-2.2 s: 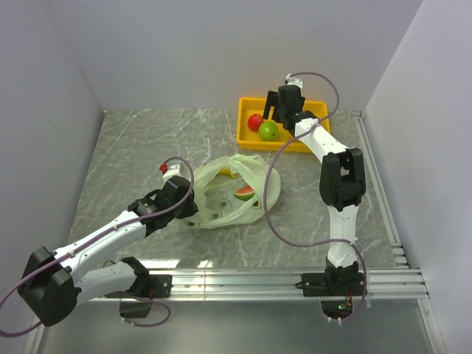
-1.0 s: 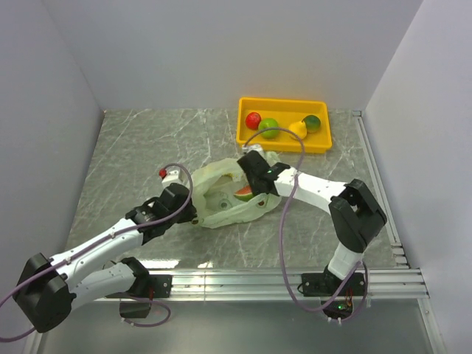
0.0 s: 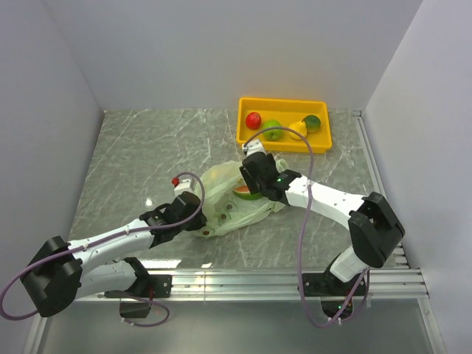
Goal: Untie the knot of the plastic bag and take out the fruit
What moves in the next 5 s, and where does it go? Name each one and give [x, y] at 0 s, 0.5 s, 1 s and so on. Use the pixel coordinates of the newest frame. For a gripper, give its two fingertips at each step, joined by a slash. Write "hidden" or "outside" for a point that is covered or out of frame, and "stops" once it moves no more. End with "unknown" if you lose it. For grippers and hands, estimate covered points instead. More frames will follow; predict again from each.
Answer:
watermelon slice: [247, 192] [250, 192] [253, 195] [244, 204] [249, 162] [257, 112] [271, 114] [286, 133] stops
robot's right gripper: [255, 183]/[270, 176] [244, 198]/[255, 183] [242, 198]/[248, 190] [232, 204]/[237, 200] [218, 184]/[223, 180] [239, 106]/[244, 103] [271, 107]/[277, 107] [271, 108]/[287, 109] [224, 150]/[237, 135] [242, 179]/[253, 162] [251, 180]/[251, 180]

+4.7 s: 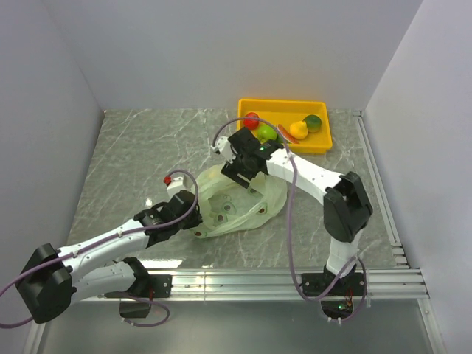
pale green plastic bag: [239, 198] [239, 199] [239, 200] [240, 201] [241, 201] [241, 198] [241, 197] [242, 197] [238, 205] [232, 195] [224, 186]
yellow banana: [221, 176] [224, 184] [227, 193] [230, 199] [231, 199] [229, 198] [228, 198] [232, 195] [234, 194] [244, 182] [238, 185]
small orange-yellow fruit: hidden hidden hidden [269, 206] [270, 206] hidden hidden [250, 206] [252, 209] hidden hidden
robot's left gripper: [200, 215]/[200, 215] [200, 218]/[200, 218] [201, 219]/[201, 219] [199, 219]/[199, 219] [207, 215]/[207, 215] [207, 215]/[207, 215] [206, 214]/[206, 214] [203, 212]/[203, 212] [195, 199]/[195, 199] [189, 206]/[189, 206] [190, 209]/[190, 209]
robot's right gripper: [243, 182]/[252, 164] [249, 175]/[249, 175] [241, 192]/[241, 192] [252, 174]/[265, 165] [228, 172]/[240, 162] [233, 209]/[246, 204] [226, 199]/[237, 196] [232, 195]/[238, 193] [231, 192]/[238, 190] [246, 177]/[253, 176] [225, 177]/[232, 176]

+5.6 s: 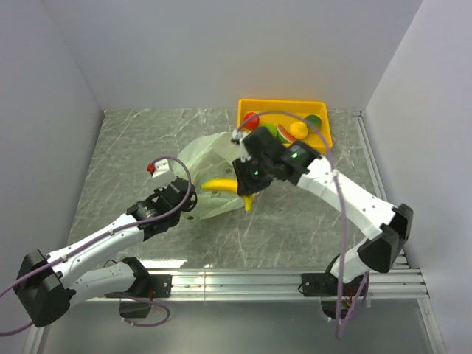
pale green plastic bag: [216, 176] [216, 177] [221, 175] [227, 173] [229, 173] [229, 174] [231, 173] [234, 178] [234, 183] [233, 187] [222, 187]
yellow banana: [231, 190] [287, 108] [289, 122] [281, 124] [277, 121] stops
small orange-yellow fruit: hidden [235, 177] [235, 177] [240, 174] [241, 173] hidden hidden hidden [245, 179] [243, 143] [273, 110]
robot's left gripper: [185, 193]/[185, 193] [177, 193]/[177, 193] [179, 187]/[179, 187] [187, 186]/[187, 186] [192, 186]/[192, 186] [193, 188]/[193, 188] [193, 191]/[193, 191] [195, 198]/[195, 198] [197, 205]/[197, 205] [195, 208]/[195, 208] [179, 208]/[179, 208]
robot's right gripper: [240, 193]/[247, 190] [293, 119]/[300, 120] [296, 128]/[302, 130] [285, 113]/[301, 117] [219, 154]/[229, 145] [231, 178]/[235, 173] [241, 171]/[254, 160] [251, 173]/[264, 165] [235, 177]/[249, 172] [221, 164]/[232, 157] [276, 86]/[293, 86]

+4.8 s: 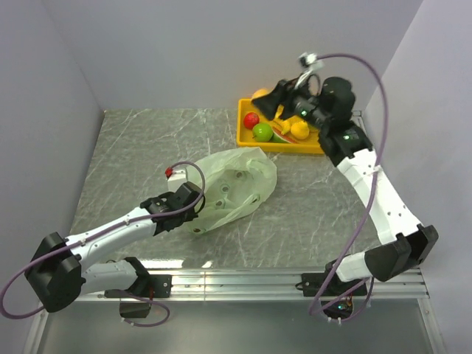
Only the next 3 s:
pale green plastic bag: [232, 188] [209, 184] [183, 171] [161, 158] [154, 164] stops
small orange-yellow fruit: [261, 97] [289, 127] [293, 135] stops
robot's left gripper: [188, 211]/[188, 211] [159, 198]/[159, 198] [137, 188]/[137, 188] [116, 182]/[118, 180] [99, 186]/[122, 167] [86, 200]/[112, 182] [83, 219]/[110, 202]
robot's right gripper: [252, 101]/[266, 95] [283, 120]/[298, 123] [286, 126]/[304, 131] [305, 107]/[325, 114] [343, 140]/[370, 146] [337, 185]/[362, 187] [336, 194]/[361, 194]

